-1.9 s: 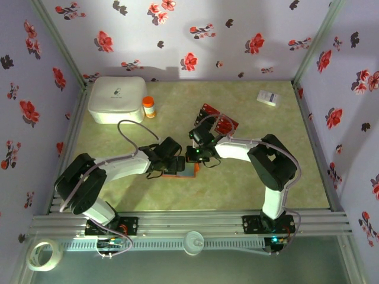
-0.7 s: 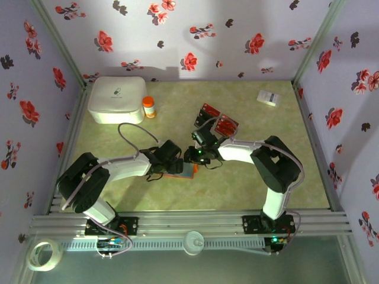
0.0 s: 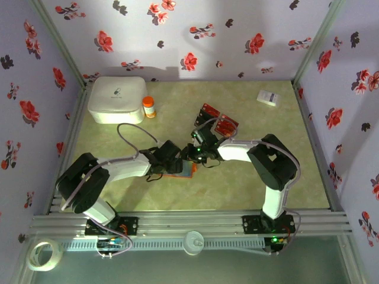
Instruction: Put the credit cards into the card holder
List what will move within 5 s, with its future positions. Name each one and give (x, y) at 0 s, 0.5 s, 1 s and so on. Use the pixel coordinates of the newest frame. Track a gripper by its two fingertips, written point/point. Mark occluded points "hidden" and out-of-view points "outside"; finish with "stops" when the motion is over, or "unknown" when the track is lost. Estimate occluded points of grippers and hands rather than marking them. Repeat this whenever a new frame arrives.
robot's left gripper: (160, 166)/(178, 166) (156, 164)/(177, 164) (143, 151)/(164, 147) (136, 154)/(157, 150) (135, 156)/(157, 151) (136, 158)/(157, 154) (136, 163)/(157, 160) (140, 166)/(160, 164) stops
robot's right gripper: (182, 158)/(186, 159) (180, 157)/(185, 160) (167, 156)/(174, 158) (160, 160)/(167, 163) (161, 157)/(168, 159) (166, 159)/(172, 161) (169, 162)/(170, 162) (170, 162)/(170, 162) (170, 162)/(170, 162) (185, 142)/(190, 143) (219, 127)/(227, 125)

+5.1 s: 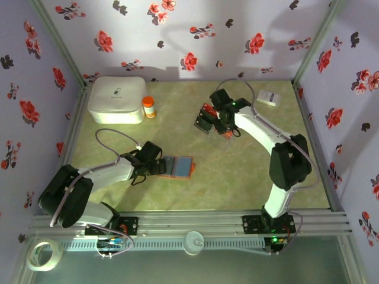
red credit card: (224, 130) (224, 130) (224, 130) (223, 130) (220, 131) (200, 133) (179, 155) (175, 157) (172, 160) (172, 161) (172, 156)
robot's right gripper: (222, 129)/(230, 126) (226, 129)/(232, 126) (227, 129)/(229, 127) (224, 129)/(225, 129) (220, 132)/(220, 132) (204, 134)/(205, 134) (181, 158)/(182, 158) (178, 159)/(178, 159) (175, 163)/(175, 163) (175, 164)/(176, 164) (177, 158)/(177, 158)

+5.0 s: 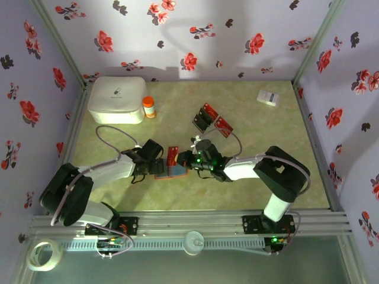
red credit card: (172, 156) (176, 157) (175, 157) (174, 159) (174, 161) (174, 161) (174, 162) (174, 163) (174, 164) stops
robot's right gripper: (177, 158)/(177, 159) (179, 160)/(180, 160) (178, 160)/(179, 160) (177, 161)/(178, 162) (179, 165)/(179, 165) (181, 165)/(181, 165) (177, 165)/(178, 165) (177, 166)/(178, 166) (178, 167)/(179, 167) stops

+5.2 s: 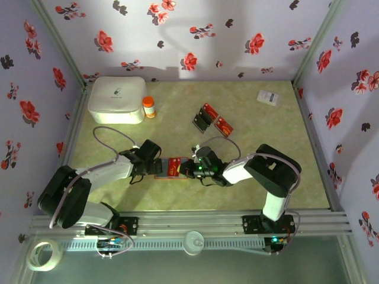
orange card holder: (171, 168) (171, 168) (171, 168) (170, 168) (170, 168) (171, 168) (174, 167) (176, 167) (179, 166) stops
red credit card: (174, 167) (174, 167) (174, 168) (173, 168) (172, 168) (174, 168) (177, 167) (180, 167) (183, 166) (186, 163) (188, 159)
robot's left gripper: (135, 169)/(156, 166) (135, 169)/(156, 166) (135, 169)/(156, 166) (135, 169)/(156, 166) (135, 169)/(155, 166) (136, 166)/(157, 164) (139, 166)/(159, 163) (138, 170)/(159, 167) (144, 164)/(164, 162) stops
robot's right gripper: (179, 170)/(179, 170) (180, 171)/(180, 171) (179, 171)/(179, 171) (178, 171)/(178, 171) (177, 171)/(177, 171) (179, 170)/(180, 170) (184, 170)/(184, 170) (187, 169)/(188, 169) (189, 168)/(189, 168) (189, 162)/(189, 162) (192, 160)/(192, 160)

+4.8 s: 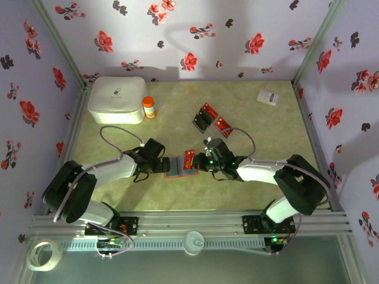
red credit card: (189, 160) (187, 159) (185, 158) (184, 157) (183, 159) (182, 160) (182, 162) (181, 166) (181, 167) (178, 167) (178, 167)
robot's right gripper: (193, 162)/(193, 162) (188, 159)/(189, 159) (188, 161)/(188, 161) (187, 160)/(187, 160) (188, 162)/(188, 162) (186, 163)/(187, 163) (186, 165)/(186, 165) (186, 169)/(187, 169) (186, 170)/(186, 170) (184, 170)/(184, 170) (185, 165)/(188, 166)

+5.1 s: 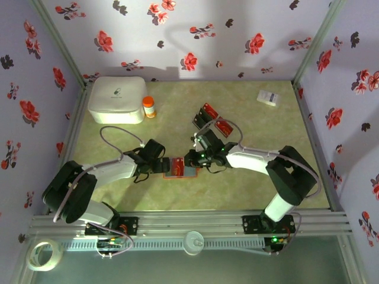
red credit card: (178, 167) (176, 167) (171, 167) stops
robot's right gripper: (185, 163)/(186, 163) (181, 167)/(182, 167) (176, 167)/(176, 167) (178, 163)/(178, 163) (180, 166)/(180, 166) (175, 165)/(176, 165) (177, 163)/(177, 163) (177, 166)/(177, 166) stops

